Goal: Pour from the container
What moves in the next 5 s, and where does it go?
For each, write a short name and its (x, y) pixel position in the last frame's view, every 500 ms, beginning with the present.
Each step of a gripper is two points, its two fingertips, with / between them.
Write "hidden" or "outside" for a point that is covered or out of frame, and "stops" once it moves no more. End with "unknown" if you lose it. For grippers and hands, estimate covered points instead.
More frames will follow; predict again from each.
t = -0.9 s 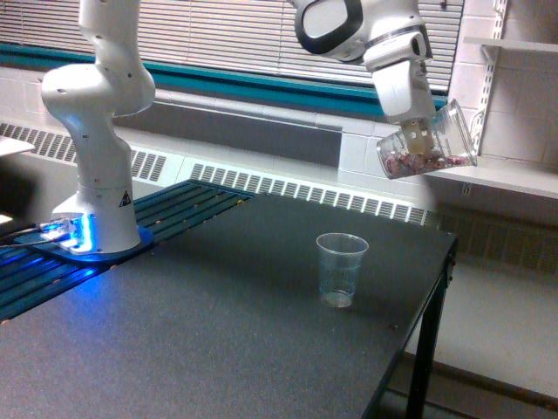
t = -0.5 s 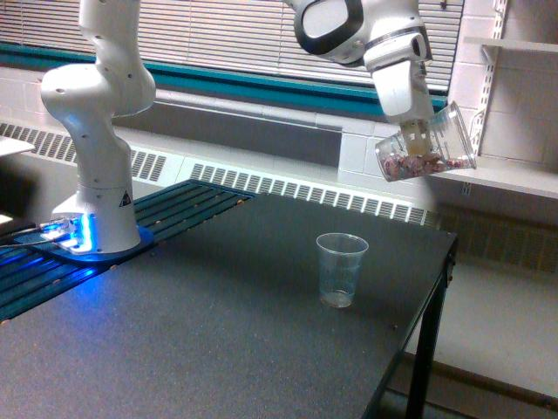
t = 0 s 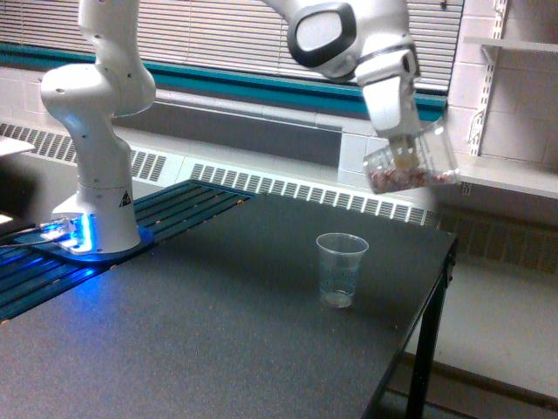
clear container of beans: (412, 163) (385, 177) (358, 189) (334, 196) (314, 199) (299, 203) (293, 205) (294, 205) (294, 205) (296, 203) (300, 203)
gripper: (405, 168)/(406, 168) (379, 187)/(380, 186) (356, 193)/(356, 193) (330, 203)/(330, 203) (313, 203)/(314, 203) (296, 208)/(297, 208) (288, 210)/(289, 210) (290, 209)/(291, 208) (289, 208)/(290, 208) (291, 205)/(291, 205) (296, 205)/(296, 204)

